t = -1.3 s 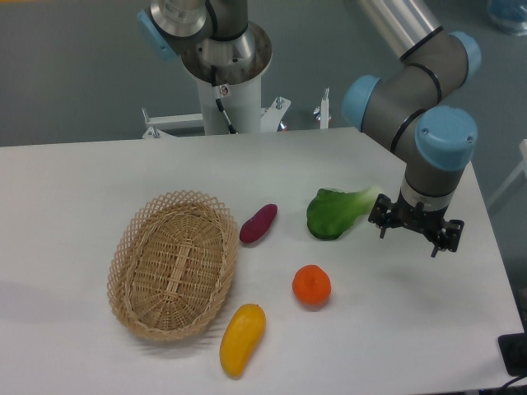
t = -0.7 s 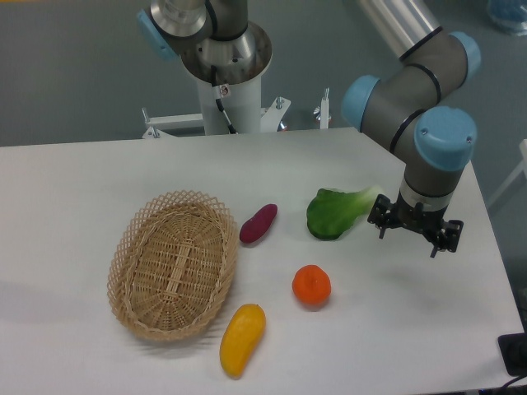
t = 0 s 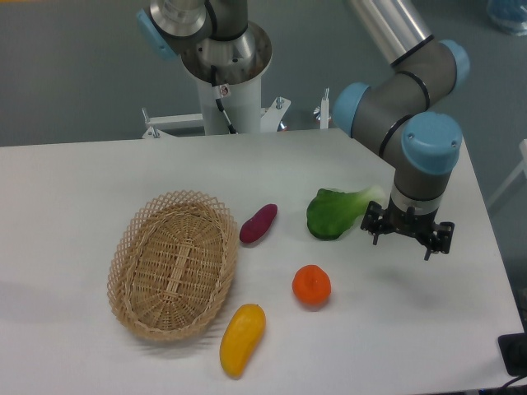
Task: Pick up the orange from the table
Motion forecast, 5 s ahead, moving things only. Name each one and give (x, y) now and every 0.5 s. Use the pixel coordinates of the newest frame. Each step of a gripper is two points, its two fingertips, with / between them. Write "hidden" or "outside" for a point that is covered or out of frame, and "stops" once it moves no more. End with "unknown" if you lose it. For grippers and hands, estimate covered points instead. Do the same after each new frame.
orange: (311, 286) (311, 286) (311, 286) (311, 286) (311, 286) (311, 286) (314, 286) (327, 287) (343, 283) (365, 264) (377, 258)
gripper: (426, 255)/(379, 241) (397, 265)/(351, 253) (366, 286)/(321, 270) (339, 285)/(297, 267) (338, 290)/(297, 272) (330, 294)/(292, 277) (328, 293)/(295, 278) (342, 298)/(308, 283) (362, 293)/(326, 278) (386, 272)/(349, 255) (399, 267)/(362, 250)

